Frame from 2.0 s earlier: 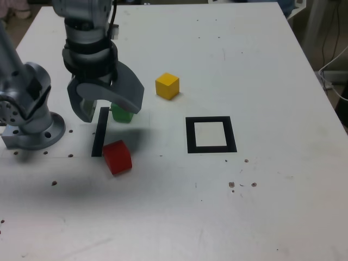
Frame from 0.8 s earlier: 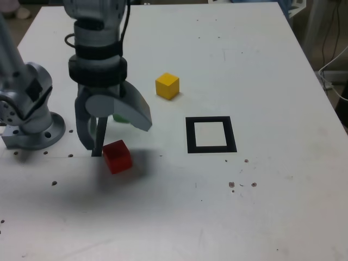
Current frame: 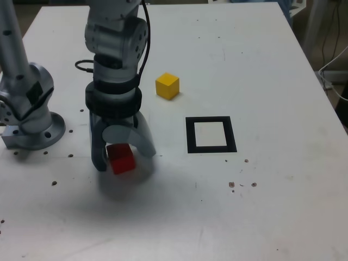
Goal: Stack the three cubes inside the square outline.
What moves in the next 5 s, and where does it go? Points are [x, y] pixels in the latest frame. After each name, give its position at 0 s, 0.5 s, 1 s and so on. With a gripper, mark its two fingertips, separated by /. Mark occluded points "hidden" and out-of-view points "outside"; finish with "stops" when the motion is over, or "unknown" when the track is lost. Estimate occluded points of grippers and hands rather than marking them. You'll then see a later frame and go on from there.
red cube: [121, 159] [120, 159] [133, 153] [167, 138] [202, 124] [209, 122] [208, 125] stops
gripper: [137, 162]/[108, 164] [119, 163]/[108, 164] [131, 156]/[124, 157] [176, 132]/[169, 133] [203, 126]/[196, 127] [209, 125]/[199, 126] [221, 126]/[196, 128] [240, 126]/[196, 129] [229, 118]/[183, 121] [197, 106]/[150, 99] [183, 82]/[141, 67]

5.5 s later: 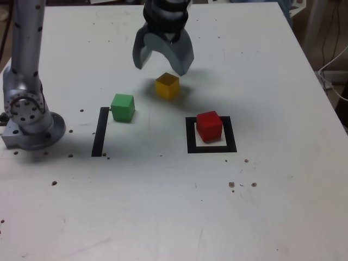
yellow cube: [167, 86] [167, 86] [166, 86] [165, 86] [179, 84] [191, 87] [201, 96] [204, 104] [209, 109] [209, 110] [207, 113]
gripper: [181, 83]/[145, 65] [171, 98]/[148, 85] [166, 91]/[157, 87] [164, 87]/[159, 85] [173, 83]/[173, 83] [182, 87]/[182, 87] [199, 92]/[199, 92] [193, 105]/[193, 105] [202, 109]/[201, 109] [210, 112]/[199, 111] [229, 116]/[197, 114]

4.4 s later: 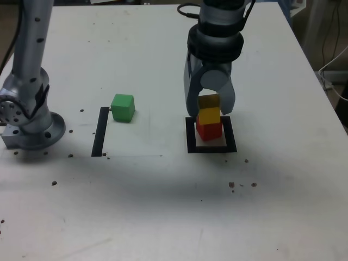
green cube: [123, 108] [123, 108] [123, 108] [123, 108] [123, 108] [123, 108] [123, 108] [123, 108] [123, 108] [119, 103] [135, 82]
gripper: [209, 111]/[200, 110] [222, 116]/[197, 115] [244, 115]/[197, 112] [230, 101]/[181, 98] [180, 93]/[132, 87] [148, 90]/[102, 82] [144, 106]/[102, 98] [142, 113]/[111, 107] [122, 109]/[113, 107] [116, 109]/[110, 107] [132, 81]/[125, 80]

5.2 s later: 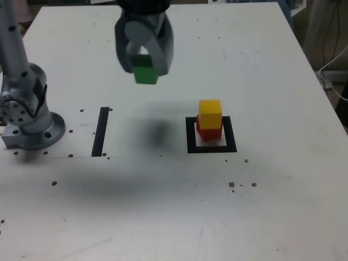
green cube: [146, 69] [168, 72] [190, 74] [203, 81] [206, 87] [209, 91] [212, 95] [214, 100] stops
gripper: [150, 69]/[143, 68] [186, 57]/[179, 57] [201, 71]/[193, 70] [204, 81]/[197, 80] [209, 88]/[199, 85] [216, 93]/[203, 89] [243, 101]/[202, 91] [246, 103]/[197, 90] [231, 90]/[181, 77] [192, 86]/[141, 73] [132, 123]/[82, 107]

